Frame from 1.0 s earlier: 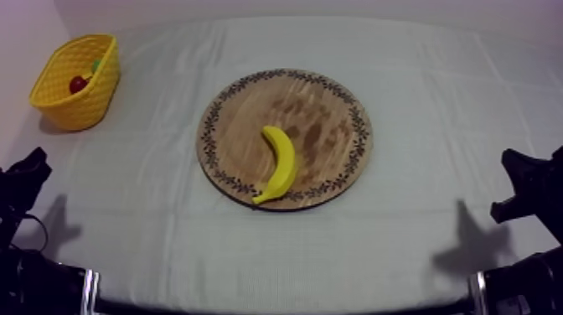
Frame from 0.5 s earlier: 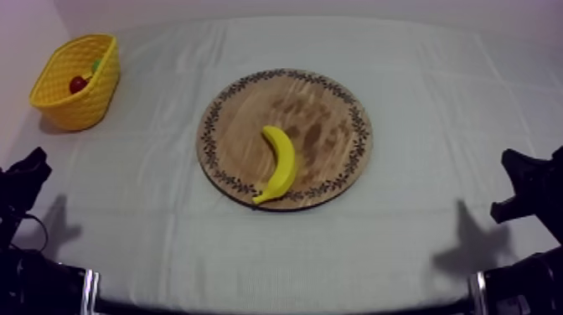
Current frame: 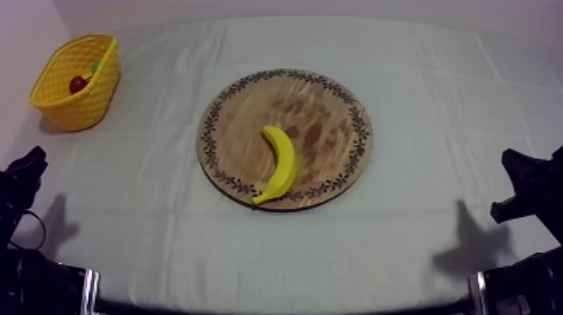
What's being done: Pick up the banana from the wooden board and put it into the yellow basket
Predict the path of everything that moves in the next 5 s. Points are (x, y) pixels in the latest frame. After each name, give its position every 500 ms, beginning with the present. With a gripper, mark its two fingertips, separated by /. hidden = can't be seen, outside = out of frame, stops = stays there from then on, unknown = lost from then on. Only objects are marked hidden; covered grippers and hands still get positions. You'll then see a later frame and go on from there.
yellow banana: (281, 165) (281, 165) (281, 165) (281, 165) (281, 165) (281, 165) (281, 165) (275, 162) (224, 104) (123, 25) (67, 39)
robot's left gripper: (40, 153)/(40, 153) (27, 112)/(27, 112) (59, 50)/(59, 50) (159, 66)/(159, 66) (221, 86)/(247, 90) (237, 105)/(290, 114) (247, 141)/(294, 152) (258, 155)/(284, 161) (224, 100)/(247, 101) outside (41, 42)/(60, 37)

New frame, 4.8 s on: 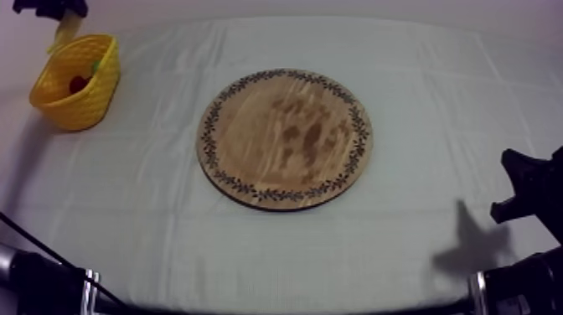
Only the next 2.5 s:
yellow banana: (67, 23) (68, 63) (69, 96) stops
small dark red fruit: (78, 85) (82, 78) (86, 72) stops
robot's left gripper: (58, 21)/(77, 17) (28, 56)/(63, 46) (5, 42)/(33, 32) outside (14, 114)/(14, 114) (46, 157)/(46, 157)

